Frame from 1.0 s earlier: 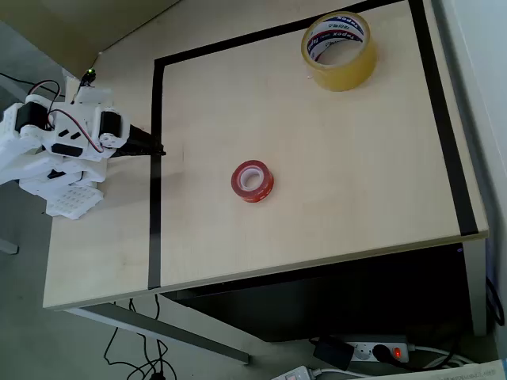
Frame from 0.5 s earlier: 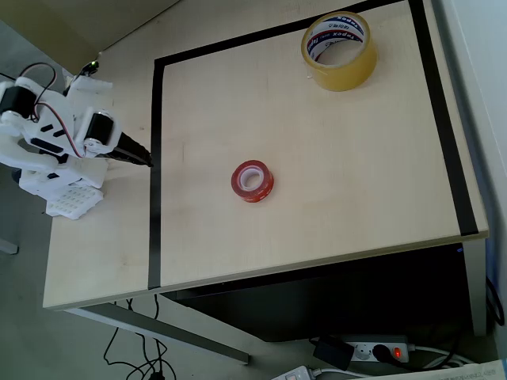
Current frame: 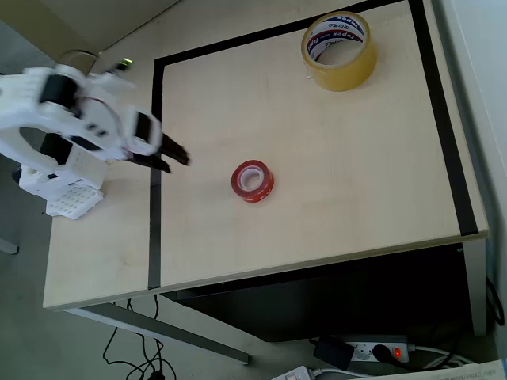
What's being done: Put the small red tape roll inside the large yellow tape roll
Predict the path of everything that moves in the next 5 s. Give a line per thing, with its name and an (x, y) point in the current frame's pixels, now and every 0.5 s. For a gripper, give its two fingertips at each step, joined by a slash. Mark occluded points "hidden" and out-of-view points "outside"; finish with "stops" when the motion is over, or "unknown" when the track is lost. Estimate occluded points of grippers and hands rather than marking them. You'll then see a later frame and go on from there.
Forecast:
small red tape roll: (253, 181) (253, 181) (251, 184) (252, 146) (255, 98) hidden (309, 28) (318, 38) (342, 52) stops
gripper: (172, 169)/(187, 164) (194, 179)/(231, 172) (209, 190)/(246, 185) (219, 193)/(226, 192) (246, 115)/(252, 110) outside (308, 47)/(312, 40) (316, 56)/(320, 50) (313, 55)/(323, 36) (277, 90)/(277, 90) (180, 79)/(180, 79)

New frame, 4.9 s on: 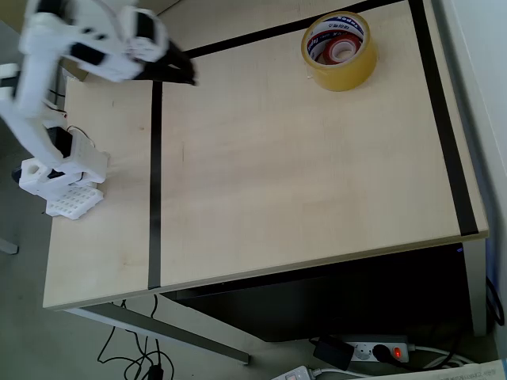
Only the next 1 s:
gripper: (199, 81)/(199, 81) (166, 113)/(166, 113) (161, 130)/(161, 130)

